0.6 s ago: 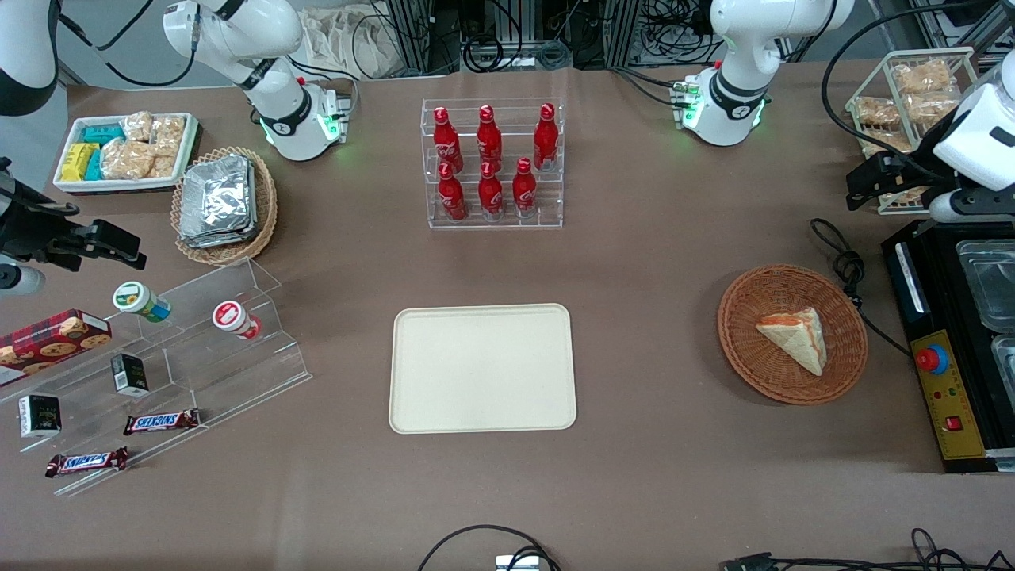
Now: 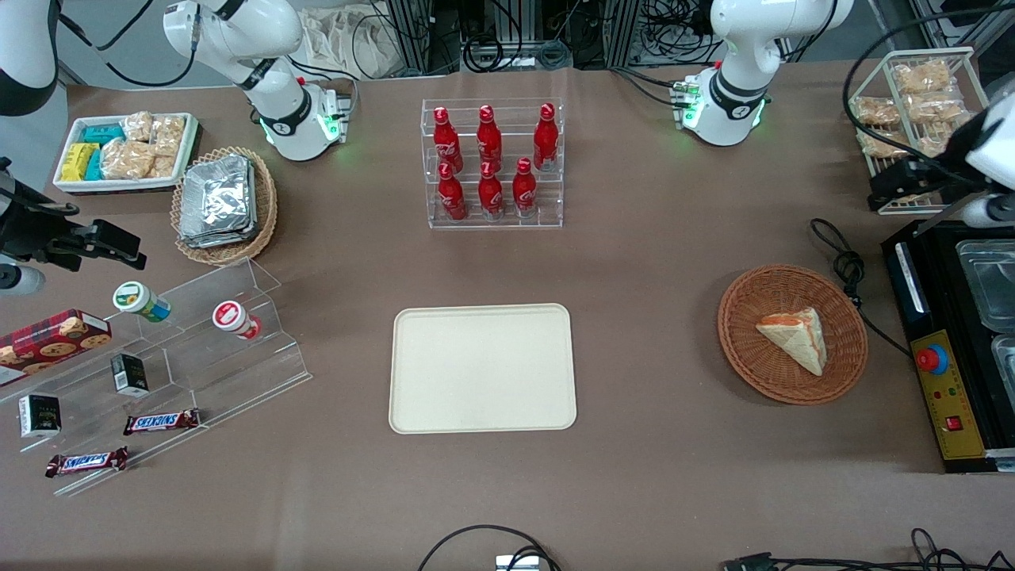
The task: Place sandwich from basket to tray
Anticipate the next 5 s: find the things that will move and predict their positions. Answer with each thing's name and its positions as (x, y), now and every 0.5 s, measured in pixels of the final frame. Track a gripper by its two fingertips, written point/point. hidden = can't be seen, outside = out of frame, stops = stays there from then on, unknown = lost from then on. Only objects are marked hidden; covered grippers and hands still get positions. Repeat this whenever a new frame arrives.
triangular sandwich: (796, 338) (796, 338) (796, 338) (796, 338) (796, 338) (796, 338) (795, 339) (795, 339) (782, 336) (758, 331) (708, 327)
gripper: (873, 206)/(939, 199) (876, 243)/(924, 215) (834, 274)/(866, 241) (820, 295)/(843, 261) (805, 324)/(824, 289) (797, 334)/(814, 300) (791, 337)/(804, 310) (790, 330)/(793, 323) (795, 317)/(801, 311) (772, 309)/(779, 306) (706, 302)/(715, 301)

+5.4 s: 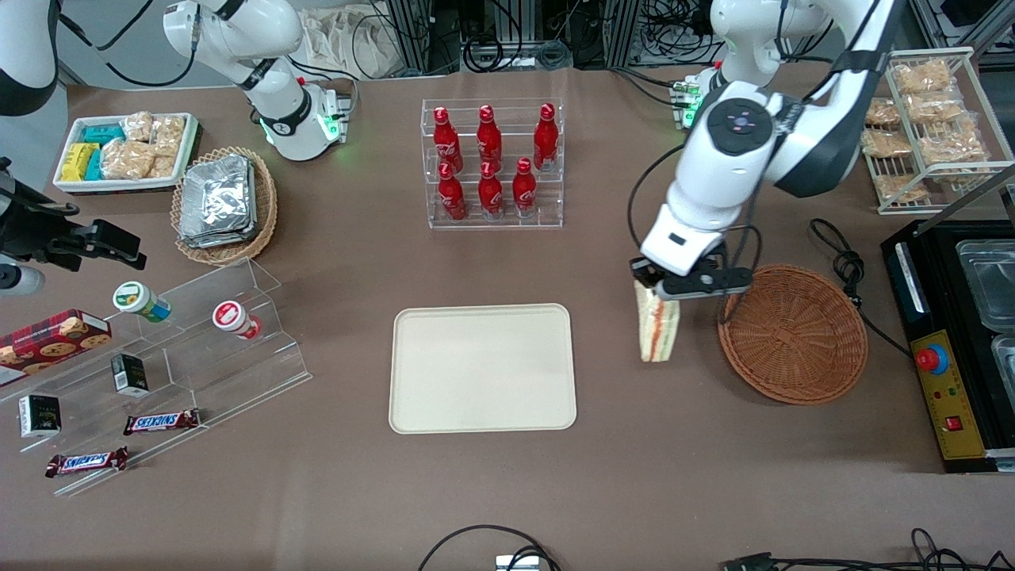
triangular sandwich: (657, 320) (589, 342) (552, 345) (535, 345) stops
gripper: (657, 295)/(665, 294) (585, 312)/(594, 311) (546, 318)/(554, 317) (530, 320)/(537, 319) (531, 325)/(538, 324) (518, 333)/(548, 329) (526, 355)/(571, 340) (585, 364)/(631, 337) (655, 359)/(702, 326) (710, 348)/(762, 318) (777, 312)/(836, 293)

